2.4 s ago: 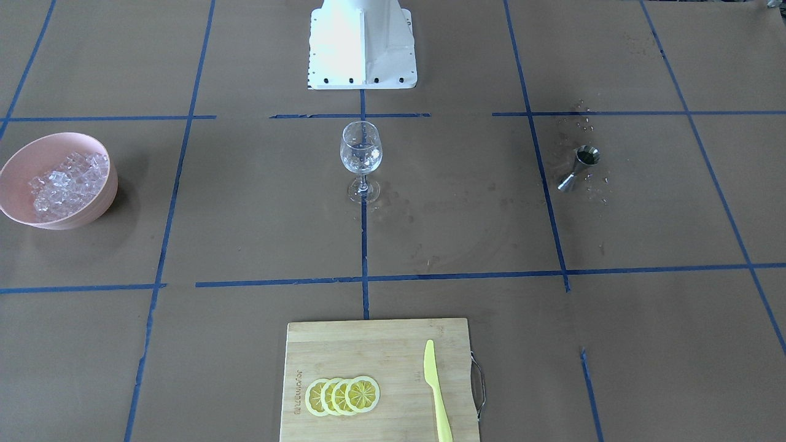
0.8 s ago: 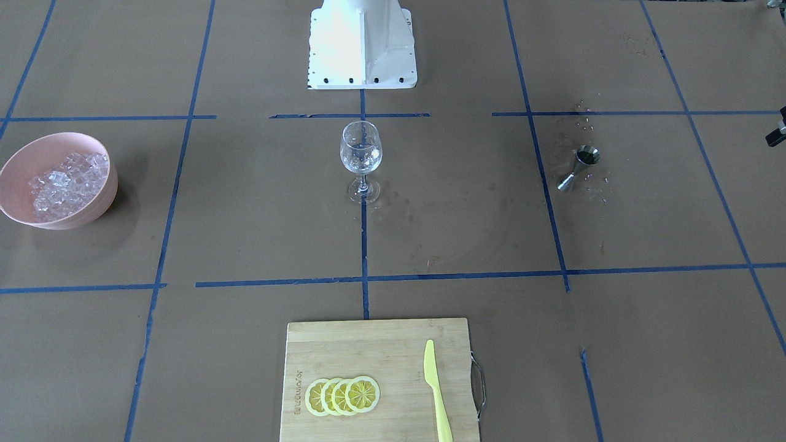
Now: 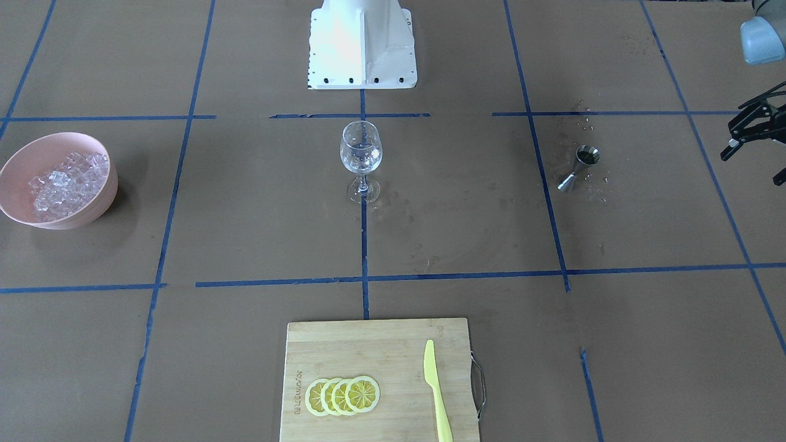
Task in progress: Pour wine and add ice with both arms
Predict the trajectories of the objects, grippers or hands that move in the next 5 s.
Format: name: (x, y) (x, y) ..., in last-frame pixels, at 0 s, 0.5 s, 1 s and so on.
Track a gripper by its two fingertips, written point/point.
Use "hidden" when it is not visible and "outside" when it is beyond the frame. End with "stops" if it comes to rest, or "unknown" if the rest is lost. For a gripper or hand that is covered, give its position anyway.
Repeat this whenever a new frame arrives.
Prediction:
robot's left gripper: (775, 180)/(727, 158) (729, 168)/(686, 148) (717, 164)/(675, 146) (679, 168)/(639, 155) (639, 163)/(601, 151) (619, 157)/(582, 146) (604, 154)/(567, 144) (594, 158)/(556, 149) (592, 159)/(554, 152) (604, 165)/(563, 160) (602, 172)/(563, 168)

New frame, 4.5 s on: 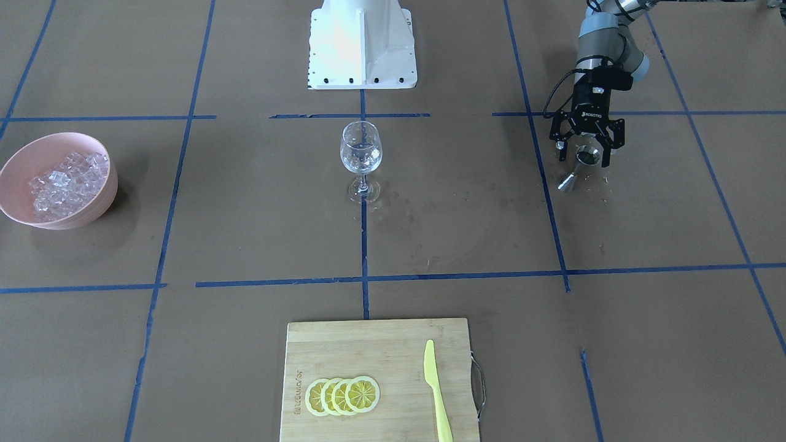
steel jigger: (578, 168) (578, 168) (578, 168) (578, 168) (570, 166) (560, 163) (547, 160) (500, 143) (455, 124) (428, 116) (419, 121)
robot's left gripper: (604, 166)/(564, 160) (602, 173)/(564, 168) (599, 176)/(567, 173) (596, 178)/(564, 174) (585, 180)/(565, 177) (572, 181)/(563, 179) (548, 173)/(538, 171) (495, 157)/(484, 155) (446, 135)/(435, 132) (432, 130)/(421, 127) (419, 138)/(409, 135)

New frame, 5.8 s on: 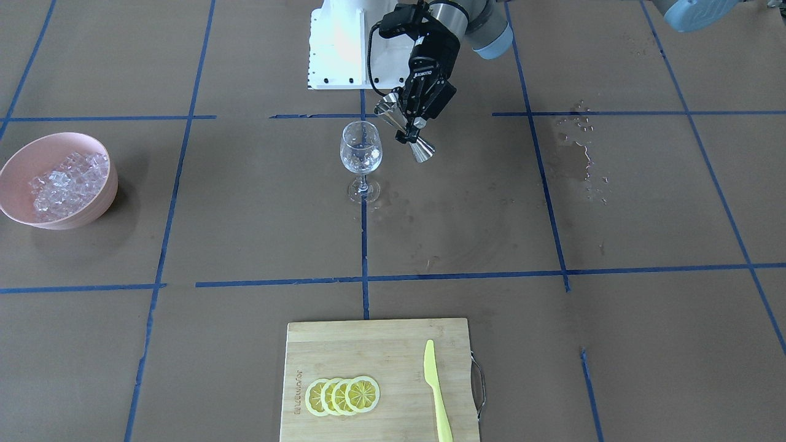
steel jigger: (404, 128) (398, 131) (396, 132) (394, 134) (393, 135) (387, 144) (386, 131) (432, 127) (491, 126) (544, 132) (597, 139)
robot's left gripper: (410, 141)/(402, 141) (401, 144)/(395, 145) (397, 144)/(394, 147) (397, 146)/(396, 149) (396, 149)/(397, 151) (389, 156)/(392, 157) (387, 143)/(389, 144) (412, 137)/(409, 139) (500, 139)/(491, 140) (570, 148)/(558, 146) (608, 156)/(598, 154)

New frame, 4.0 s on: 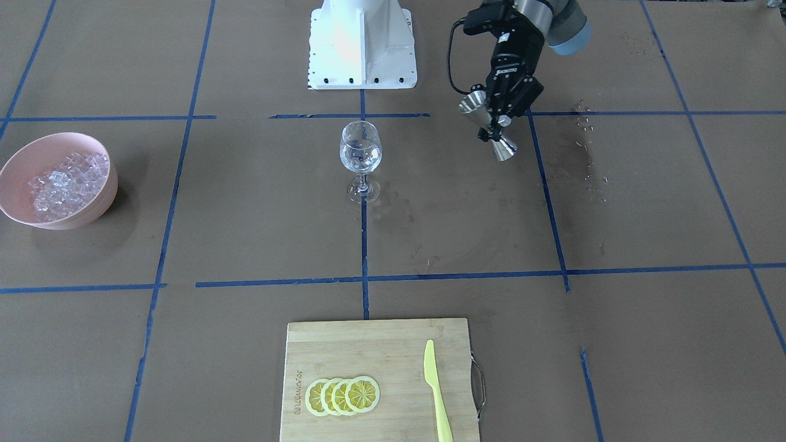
steel jigger: (488, 125) (541, 132) (594, 138) (610, 147) (612, 157) (615, 167) (611, 169) (607, 169) (603, 169) (600, 167) (598, 165)
robot's left gripper: (494, 139)/(485, 139) (565, 147)/(554, 145) (607, 156)/(597, 154) (612, 163)/(603, 161) (609, 174)/(600, 171) (613, 179)/(604, 177) (611, 183)/(602, 181) (604, 181)/(595, 179) (600, 181)/(592, 179) stops

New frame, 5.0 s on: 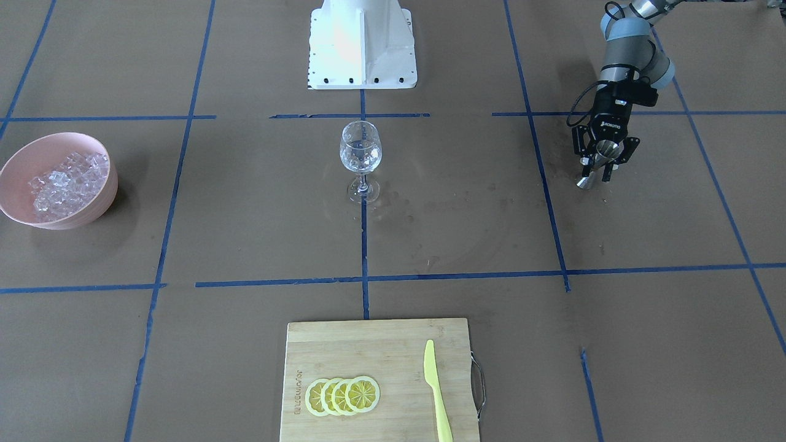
robot's left gripper: (602, 181)/(589, 178) (605, 180)/(583, 175) (616, 168)/(579, 157) (618, 152)/(582, 139) (666, 140)/(626, 126) (714, 161)/(672, 145) (716, 174)/(675, 159) (717, 173)/(677, 160) stops
robot's right gripper: outside outside outside outside outside outside (45, 221)/(8, 231) (70, 197)/(31, 203) (84, 178)/(41, 176) (80, 172)/(37, 169) (77, 175)/(50, 173)

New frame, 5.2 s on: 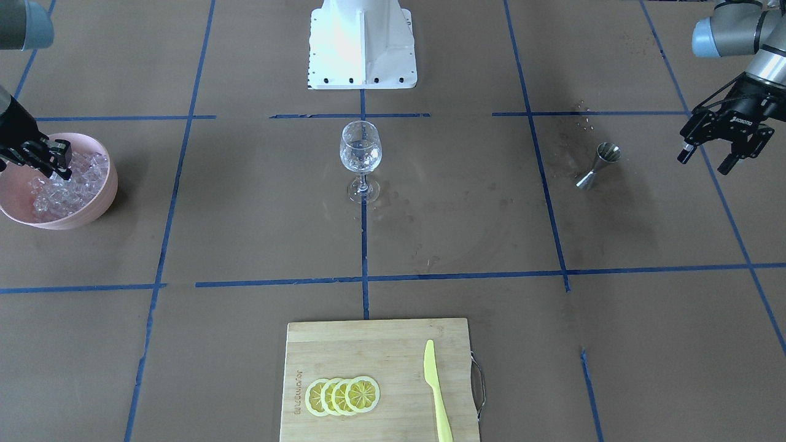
clear ice cube: (59, 178) (63, 174) (90, 173) (203, 151) (325, 120) (344, 121) (361, 153) stops
robot's left gripper: (721, 172)/(683, 162) (724, 173)/(685, 163) (724, 173)/(685, 162) (723, 173)/(685, 161) (723, 172)/(685, 161) (723, 172)/(685, 161) (723, 172)/(685, 160) (724, 172)/(686, 161) (719, 171)/(681, 159) (757, 184)/(713, 171) outside
robot's right gripper: (71, 176)/(54, 175) (68, 176)/(56, 175) (100, 170)/(87, 170) (260, 138)/(247, 138) (352, 115)/(339, 115) (365, 115)/(353, 115) (374, 115)/(347, 116) (327, 128)/(292, 127) (132, 164)/(76, 165) outside outside

